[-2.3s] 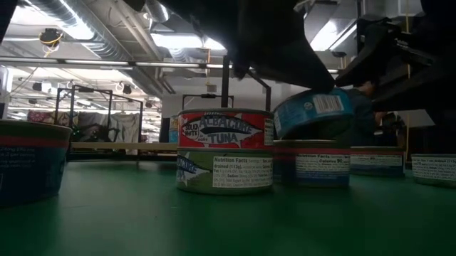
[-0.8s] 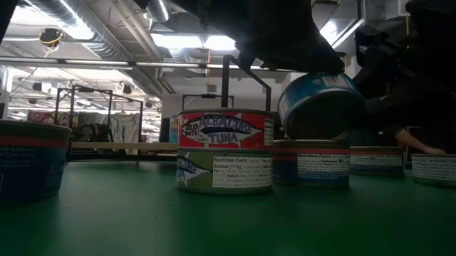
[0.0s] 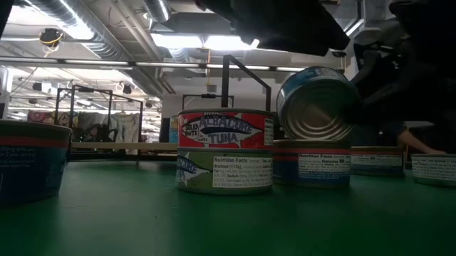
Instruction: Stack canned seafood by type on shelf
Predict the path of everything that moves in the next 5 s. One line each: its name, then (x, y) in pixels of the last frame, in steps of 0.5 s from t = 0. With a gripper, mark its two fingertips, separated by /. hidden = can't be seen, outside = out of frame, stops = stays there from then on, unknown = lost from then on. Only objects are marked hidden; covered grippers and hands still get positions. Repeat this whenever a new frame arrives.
light blue tuna can: (318, 105) (317, 104) (316, 102) (316, 100) (295, 46) hidden hidden hidden (187, 97) (188, 102) (190, 105)
robot's left gripper: (328, 50)/(346, 44) (311, 68)/(324, 72) (307, 75)/(316, 82) (309, 75)/(315, 79) (288, 18)/(292, 15) outside (200, 18)/(202, 25) (183, 75)/(184, 84) (189, 86)/(189, 95) (191, 91)/(190, 99) (193, 90)/(190, 102)
robot's right gripper: (345, 110)/(332, 102) (346, 102)/(332, 97) (345, 95)/(332, 93) (346, 92)/(331, 90) (333, 31)/(311, 43) (349, 10)/(328, 19) outside/(348, 9) outside/(355, 9) stops

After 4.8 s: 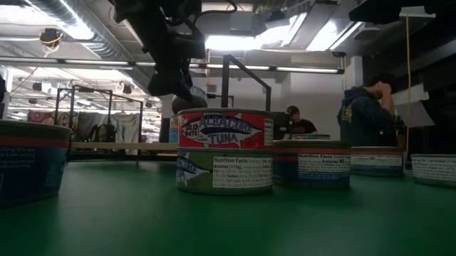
dark blue can with red stripe: (311, 164) (311, 164) (311, 164) (311, 164) (311, 164) (311, 164) (311, 164) (310, 164) (313, 164) (318, 163) (316, 147)
robot's left gripper: (193, 91)/(191, 101) (190, 94)/(190, 104) (186, 100)/(186, 110) (183, 101)/(183, 109) (186, 79)/(188, 84) (191, 52)/(194, 47) (231, 5)/outside (275, 4)/outside outside outside outside
robot's right gripper: outside/(355, 9) outside/(355, 10) outside/(356, 13) (398, 0)/(358, 21) outside/(368, 17) (430, 38)/(363, 43) (379, 134)/(331, 114) (362, 158)/(338, 145) (345, 143)/(343, 142) (341, 136)/(341, 136) (320, 96)/(320, 96)

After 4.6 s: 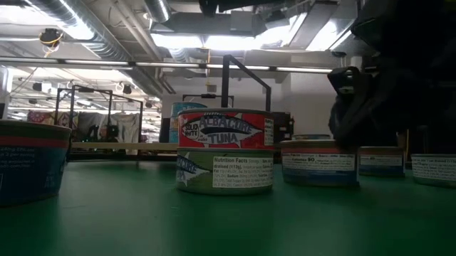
dark blue can with red stripe: (319, 163) (315, 143) (313, 136) (313, 138) (312, 137) (312, 136) (313, 135) (311, 132) (308, 129) (319, 109) (304, 57)
robot's left gripper: outside (302, 3)/outside (328, 34)/(347, 43) (308, 61)/(325, 75) (299, 85)/(312, 104) (298, 93)/(309, 114) (298, 95)/(307, 118) (301, 100)/(309, 122) (302, 102)/(308, 119) (312, 84)/(322, 99) (307, 29)/(318, 39)
robot's right gripper: (339, 134)/(339, 134) (319, 91)/(319, 91) (307, 81)/(307, 81) (307, 85)/(307, 85) (306, 83)/(306, 83) (305, 83)/(305, 83) (305, 83)/(305, 83) (299, 72)/(299, 72) (298, 72)/(298, 72) (311, 51)/(302, 63) outside

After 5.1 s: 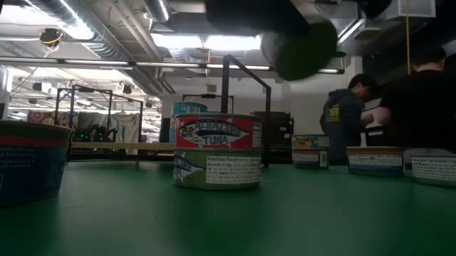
dark blue can with red stripe: (299, 45) (212, 18) (155, 75) (157, 119) (158, 127) (159, 129) stops
robot's left gripper: (295, 15)/(305, 24) outside (158, 67)/(157, 79) (162, 107)/(161, 120) (164, 115)/(163, 129) (170, 107)/(169, 123) (189, 56)/(193, 56) (209, 26)/(205, 4) (221, 83)/(208, 94) (224, 114)/(215, 134) (222, 121)/(219, 127)
robot's right gripper: outside outside outside outside outside outside outside (358, 0)/(343, 18) (351, 8)/(335, 26) (348, 12)/(332, 29) (348, 12)/(332, 29)

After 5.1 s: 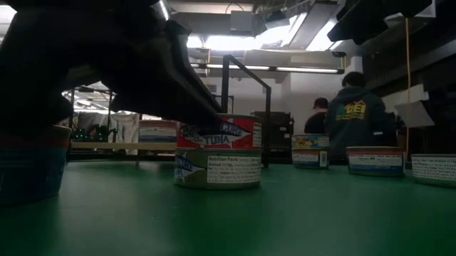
red albacore tuna can: (219, 132) (215, 132) (223, 127) (232, 121) (233, 121) (233, 121) (233, 122) (234, 122) (232, 122) (233, 122) (238, 120)
robot's left gripper: (222, 121)/(219, 126) (224, 120)/(223, 120) (249, 94)/(249, 94) (252, 96)/(252, 96) (253, 96)/(253, 96) (253, 95)/(253, 95) (254, 96)/(254, 96) (254, 96)/(254, 96) (254, 96)/(254, 96) (254, 95)/(254, 95) (259, 90)/(259, 90)
robot's right gripper: (348, 12)/(332, 29) (356, 5)/(332, 31) outside/(312, 15) (313, 81)/(278, 68) (287, 117)/(264, 90) (285, 117)/(264, 89) (285, 117)/(264, 89) (278, 134)/(260, 101) (275, 130)/(258, 98) (261, 140)/(248, 104) (258, 134)/(248, 100)

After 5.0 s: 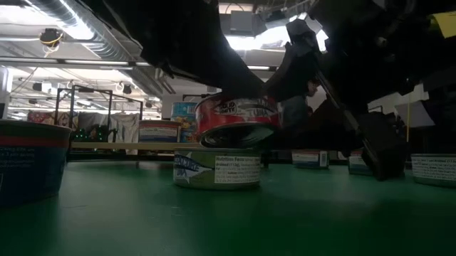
red albacore tuna can: (238, 120) (238, 114) (234, 111) (234, 110) (234, 108) (216, 83) (185, 80) (184, 106) (190, 120) (191, 128) (192, 132)
robot's left gripper: (259, 90)/(259, 90) (260, 86)/(261, 86) (264, 78)/(270, 80) (248, 92)/(245, 110) (248, 93)/(247, 104) (237, 57)/(238, 66) (186, 71)/(183, 83) (196, 104)/(194, 114) (202, 116)/(199, 126) (202, 115)/(199, 131) (202, 110)/(198, 127)
robot's right gripper: (258, 134)/(248, 100) (256, 127)/(250, 108) (254, 124)/(250, 110) (253, 123)/(250, 111) (256, 130)/(250, 111) (271, 89)/(268, 71) (301, 76)/(291, 66) (331, 78)/(302, 74) stops

